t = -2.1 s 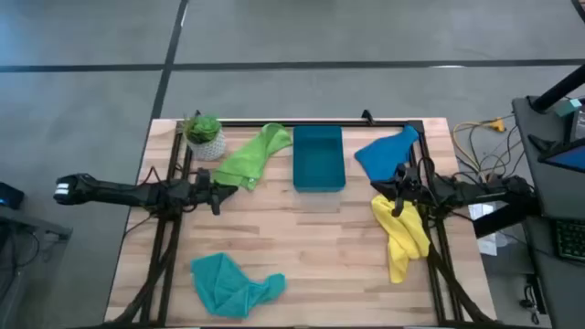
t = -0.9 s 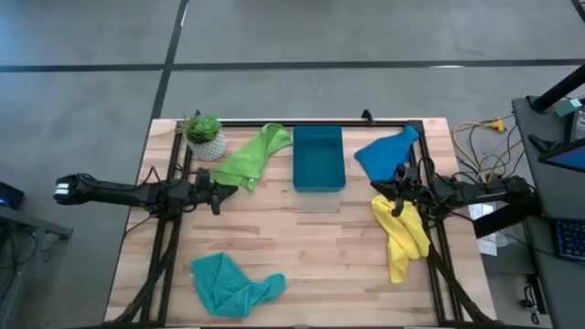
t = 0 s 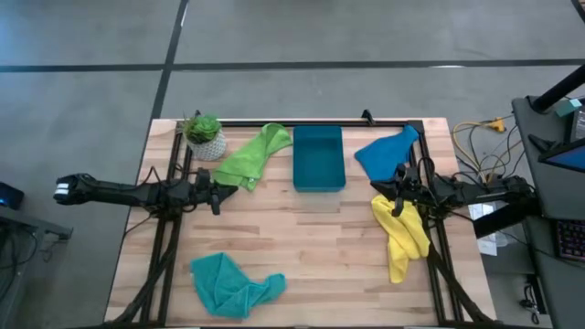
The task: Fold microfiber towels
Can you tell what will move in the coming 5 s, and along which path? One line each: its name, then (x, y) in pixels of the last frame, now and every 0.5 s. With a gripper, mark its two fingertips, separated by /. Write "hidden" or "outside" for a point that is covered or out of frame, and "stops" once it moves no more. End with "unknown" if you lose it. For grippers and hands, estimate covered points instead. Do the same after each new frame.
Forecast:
robot's left gripper: (238, 190)/(238, 190) (238, 190)/(238, 190) (238, 190)/(238, 190) (238, 190)/(238, 190) (238, 190)/(238, 190) (238, 190)/(238, 190) (238, 189)/(238, 189) (235, 172)/(235, 172) (221, 157)/(221, 157) (225, 157)/(225, 157) (218, 137)/(218, 137)
robot's right gripper: (370, 183)/(370, 183) (370, 183)/(370, 183) (370, 183)/(370, 183) (370, 183)/(370, 183) (375, 175)/(375, 175) (387, 162)/(387, 162) (390, 153)/(390, 153) (400, 143)/(400, 143) (403, 145)/(403, 145) (388, 138)/(388, 138) (389, 129)/(389, 129)

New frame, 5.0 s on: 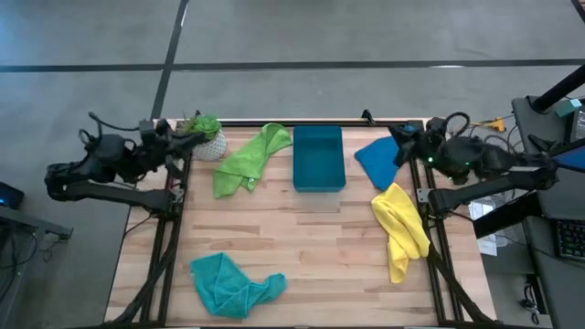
blue microfiber towel: (385, 156) (385, 156) (385, 156) (385, 156) (385, 156) (386, 156) (387, 156) (373, 169) (363, 173) (361, 171) (338, 190)
robot's left gripper: (218, 137)/(218, 137) (223, 134)/(223, 134) (239, 137)/(239, 137) (257, 152)/(257, 152) (253, 151)/(253, 151) (254, 151)/(254, 151) (253, 151)/(253, 151) (258, 154)/(258, 154) (265, 153)/(265, 153) (269, 152)/(269, 152) (286, 175)/(286, 175)
robot's right gripper: (389, 129)/(389, 129) (372, 161)/(372, 161) (391, 183)/(391, 183) (380, 184)/(387, 179) (380, 192)/(385, 186) (383, 192)/(386, 188) (383, 181)/(383, 181) (375, 159)/(375, 159) (371, 152)/(371, 152) (370, 148)/(370, 148) (355, 165)/(355, 165)

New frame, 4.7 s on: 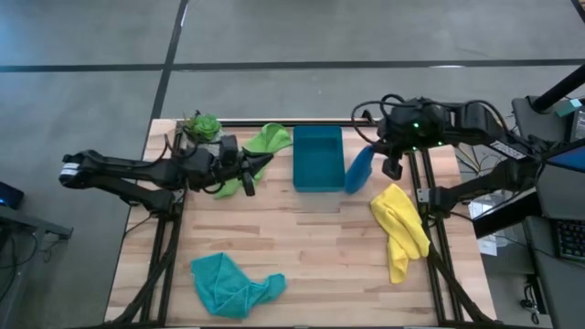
blue microfiber towel: (359, 171) (324, 204) (305, 201) (297, 194) (297, 191) (289, 180) (278, 169) (282, 169) (287, 181) (292, 200) (295, 221)
robot's left gripper: (274, 155)/(274, 155) (290, 188)/(290, 188) (280, 203)/(280, 203) (282, 207)/(284, 212) (284, 193)/(291, 210) (289, 194)/(295, 210) (272, 170)/(282, 181) (260, 159)/(264, 163) (247, 152)/(247, 152) (256, 170)/(256, 170) (248, 211)/(248, 211)
robot's right gripper: (369, 150)/(369, 150) (338, 178)/(338, 178) (307, 179)/(307, 179) (301, 168)/(301, 168) (299, 166)/(299, 166) (290, 155)/(290, 155) (287, 150)/(287, 150) (301, 147)/(301, 147) (320, 163)/(320, 163) (341, 180)/(341, 180) (340, 217)/(340, 217)

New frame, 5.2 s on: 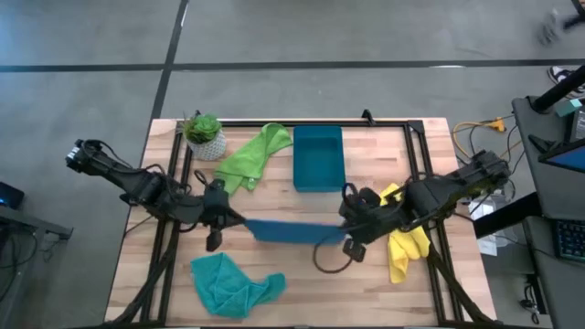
blue microfiber towel: (294, 231) (298, 279) (332, 290) (333, 285) (333, 285) (333, 284) (333, 280) (330, 269) (318, 246) (318, 245) (314, 242)
robot's left gripper: (247, 222)/(247, 222) (243, 270)/(243, 270) (254, 241)/(254, 241) (277, 249)/(277, 249) (305, 268)/(305, 268) (308, 254)/(308, 254) (315, 264)/(315, 264) (304, 244)/(304, 244) (274, 224)/(274, 224) (283, 221)/(284, 223) (284, 216)/(287, 226)
robot's right gripper: (341, 231)/(341, 231) (354, 283)/(354, 283) (348, 251)/(348, 251) (348, 242)/(348, 242) (349, 242)/(349, 242) (349, 241)/(349, 241) (348, 238)/(348, 238) (346, 235)/(346, 235) (340, 225)/(340, 224) stops

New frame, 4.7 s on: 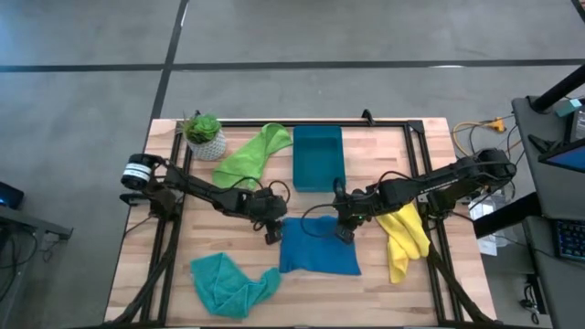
blue microfiber towel: (318, 245) (312, 240) (306, 236) (303, 255) (304, 271) (304, 255) (305, 248) (303, 239) stops
teal microfiber towel: (229, 286) (229, 286) (229, 286) (229, 286) (229, 286) (229, 286) (229, 286) (229, 286) (229, 286) (228, 289) (215, 296)
robot's left gripper: (283, 215)/(285, 223) (280, 220)/(281, 224) (277, 210)/(277, 210) (251, 252)/(251, 252) (258, 244)/(258, 244) (269, 219)/(269, 219) (269, 208)/(269, 208) (266, 192)/(269, 196) (253, 234)/(254, 242) (254, 282)/(254, 282) (228, 302)/(228, 302)
robot's right gripper: (337, 224)/(337, 224) (338, 225)/(338, 225) (337, 224)/(337, 224) (349, 261)/(349, 261) (347, 249)/(347, 249) (342, 221)/(342, 221) (342, 210)/(342, 210) (335, 197)/(339, 192) (335, 212)/(339, 206) (333, 227)/(337, 223) (336, 233)/(339, 229)

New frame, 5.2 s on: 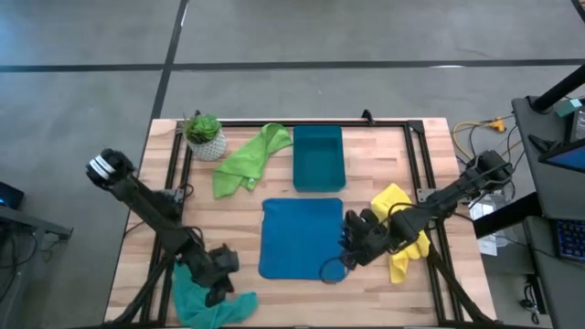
robot's left gripper: (236, 290)/(236, 290) (256, 274)/(256, 276) (269, 272)/(265, 283) (267, 270)/(266, 276) (267, 273)/(267, 273) (268, 273)/(267, 273) (266, 275)/(266, 275) (267, 272)/(267, 272) (271, 248)/(271, 248) (273, 235)/(273, 235) (272, 228)/(272, 228)
robot's right gripper: (339, 244)/(341, 239) (339, 276)/(339, 269) (337, 286)/(338, 276) (335, 286)/(336, 277) (336, 286)/(336, 276) (337, 283)/(337, 274) (341, 282)/(341, 282) (346, 278)/(346, 278) (342, 258)/(342, 258) (342, 247)/(342, 247) (342, 235)/(342, 235)

